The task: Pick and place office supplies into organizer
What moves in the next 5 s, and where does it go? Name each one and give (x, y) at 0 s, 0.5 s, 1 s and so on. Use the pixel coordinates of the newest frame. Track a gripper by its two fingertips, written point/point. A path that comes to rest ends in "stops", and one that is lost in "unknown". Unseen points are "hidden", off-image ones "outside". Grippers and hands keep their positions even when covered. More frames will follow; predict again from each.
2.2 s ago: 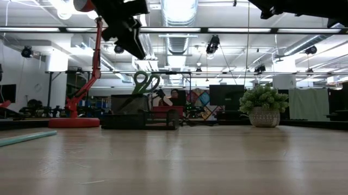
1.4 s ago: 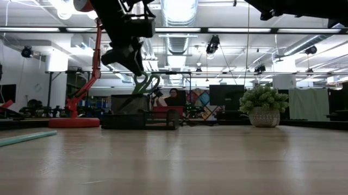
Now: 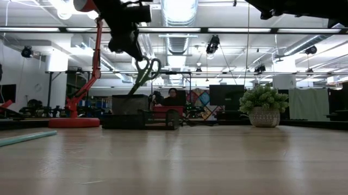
green-handled scissors: (143, 77) (140, 72) (140, 87) (141, 89) (142, 91) (141, 92) (141, 92) (142, 93) stops
left gripper: (140, 61)/(142, 59) (135, 55)/(137, 54) (135, 70)/(137, 69) (135, 73)/(137, 71) (136, 74)/(138, 73) (136, 73)/(138, 72) (136, 73)/(139, 72) (139, 62)/(141, 61) (139, 43)/(142, 42) (126, 36)/(128, 35) (98, 38)/(102, 37)

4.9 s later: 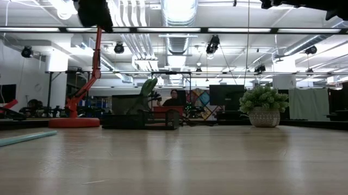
teal pencil: (26, 138) (26, 138) (26, 138) (26, 138) (26, 138) (26, 138) (26, 138) (26, 138) (26, 138) (26, 138) (48, 140)
left gripper: (108, 32)/(111, 31) (59, 63)/(67, 59) (4, 101)/(11, 102) (3, 101)/(11, 102) outside outside outside outside outside outside outside

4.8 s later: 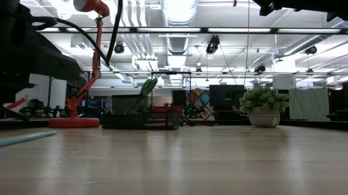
teal pencil: (26, 138) (80, 142) (129, 145) (170, 148) (202, 149) (211, 150) (205, 150) stops
yellow pencil: hidden (34, 139) (32, 130) (52, 102) (88, 66) (109, 49) (113, 41) (133, 33) (142, 33) (142, 43) (137, 57)
left gripper: outside outside outside outside (58, 63)/(62, 64) (84, 43)/(88, 43) (91, 35)/(94, 36) (113, 37)/(116, 37) (126, 45)/(129, 44) (129, 59)/(131, 58) (129, 72)/(131, 73)

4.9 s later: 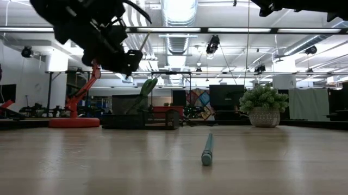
yellow pencil: (138, 55) (135, 67) (136, 73) (140, 73) hidden hidden hidden hidden hidden hidden hidden
left gripper: (129, 70)/(132, 70) (127, 80)/(130, 82) (129, 86)/(132, 87) (133, 87)/(136, 89) (133, 87)/(138, 90) (132, 82)/(139, 85) (144, 62)/(150, 63) (165, 33)/(171, 32) (187, 36)/(193, 31) (190, 71)/(198, 67) (192, 88)/(204, 82)

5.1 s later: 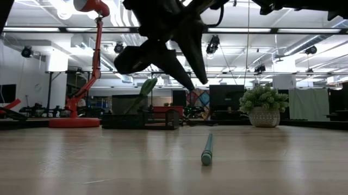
teal pencil: (208, 150) (208, 150) (208, 150) (208, 150) (208, 150) (208, 150) (208, 150) (208, 150) (207, 150) (203, 150) (200, 150)
left gripper: (192, 90)/(205, 83) (242, 68)/(247, 67) (251, 70)/(270, 54) (222, 89)/(245, 75) (207, 117)/(225, 111) (205, 122)/(222, 117) (201, 131)/(225, 123) (198, 140)/(227, 131) (198, 144)/(224, 136) (198, 145)/(210, 141) (197, 146)/(208, 143)

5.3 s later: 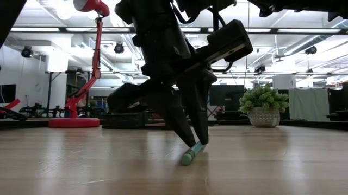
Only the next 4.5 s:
teal pencil: (195, 150) (186, 147) (184, 148) (188, 147) (191, 148) stops
left gripper: (193, 147)/(205, 144) (190, 144)/(200, 145) (189, 144)/(198, 146) (195, 143)/(201, 144) (197, 141)/(203, 139) (203, 106)/(213, 97) outside outside outside (198, 107)/(232, 99)

